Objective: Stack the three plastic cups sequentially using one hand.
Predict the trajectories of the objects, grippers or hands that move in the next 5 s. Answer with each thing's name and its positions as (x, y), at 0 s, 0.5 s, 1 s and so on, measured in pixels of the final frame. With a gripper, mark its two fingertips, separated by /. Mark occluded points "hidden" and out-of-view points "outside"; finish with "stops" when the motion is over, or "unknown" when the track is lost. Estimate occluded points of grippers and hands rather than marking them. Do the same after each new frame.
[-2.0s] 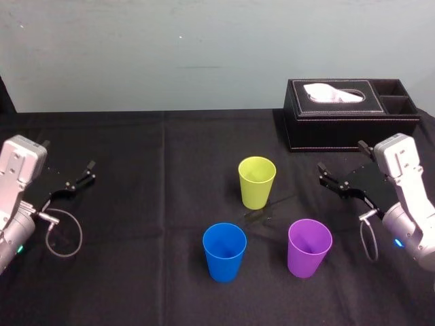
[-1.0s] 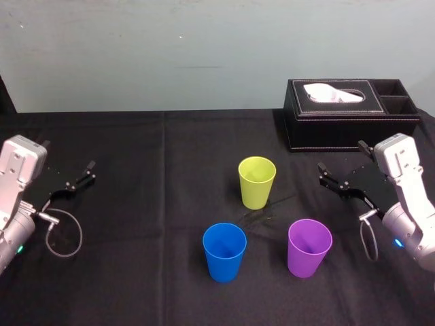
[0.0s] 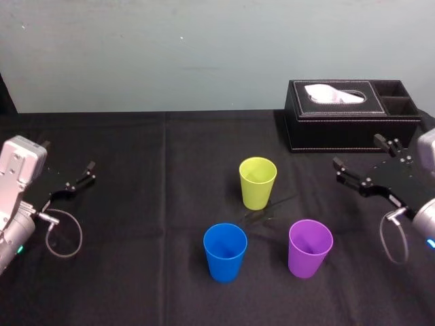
robot's right gripper: (334, 156)/(372, 135) (350, 170)/(387, 144) (351, 213)/(382, 181) (341, 250)/(368, 215) (328, 267)/(353, 232) (321, 270)/(346, 236) (315, 271)/(340, 239) (307, 269)/(332, 237) (298, 264)/(324, 232) (293, 258)/(318, 227) (294, 256)/(318, 227)

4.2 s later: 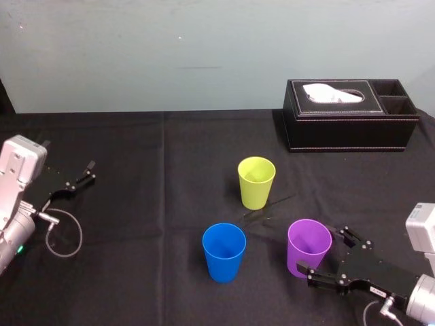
purple plastic cup: (309, 248) (308, 247) (308, 247) (309, 244) (313, 227) (314, 186) (294, 150) (273, 145) (265, 145) (261, 145) (260, 148)
robot's right gripper: (295, 260)/(321, 229) (293, 258)/(319, 227) (296, 254)/(316, 229) (296, 252)/(315, 230) (302, 234)/(322, 212) (304, 189)/(327, 168) (281, 155)/(304, 134) (260, 149)/(282, 130) (252, 148)/(274, 129) (248, 148)/(271, 129) (247, 152)/(269, 133)

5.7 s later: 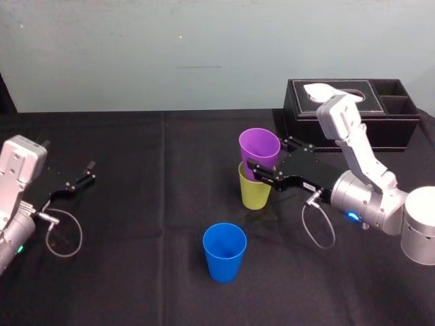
purple plastic cup: (259, 154) (258, 163) (257, 172) (257, 177) stops
robot's right gripper: (247, 158)/(268, 139) (245, 160)/(266, 142) (244, 161)/(268, 141) (242, 164)/(272, 139) (249, 158)/(280, 133) (266, 173)/(298, 145) (274, 212)/(303, 179) (260, 252)/(287, 217) (248, 270)/(274, 233) (239, 272)/(264, 235) (231, 275)/(256, 238)

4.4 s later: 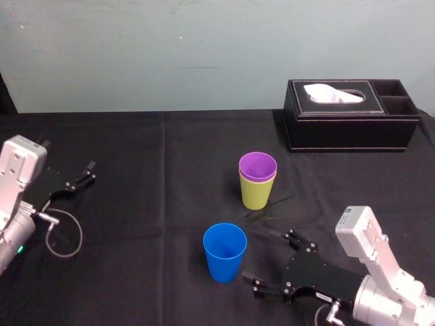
blue plastic cup: (224, 251) (224, 251) (224, 251) (224, 251) (224, 251) (224, 251) (224, 251) (227, 248) (235, 234) (255, 192) (269, 156)
robot's right gripper: (240, 271)/(266, 234) (232, 275)/(258, 238) (223, 276)/(248, 239) (215, 273)/(240, 236) (207, 267)/(232, 231) (206, 265)/(231, 230) (209, 260)/(228, 234) (210, 260)/(228, 234) (220, 243)/(240, 219) (240, 199)/(263, 176) (255, 154)/(280, 135)

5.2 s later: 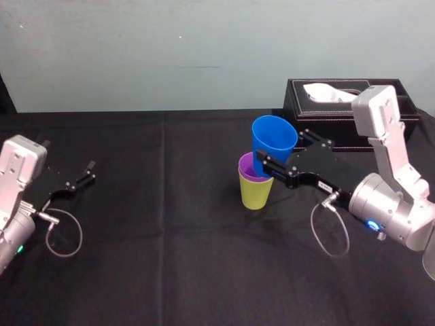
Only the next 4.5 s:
blue plastic cup: (273, 145) (269, 141) (264, 143) (262, 144) (262, 148) (260, 151) (259, 154) (258, 167) (258, 173) (258, 173)
robot's right gripper: (256, 147)/(281, 130) (253, 141)/(278, 125) (248, 143)/(272, 128) (246, 145)/(270, 129) (247, 148)/(271, 132) (245, 152)/(268, 137) (243, 154)/(271, 135) (241, 155)/(274, 133) (259, 154)/(293, 133) (305, 164)/(341, 144)

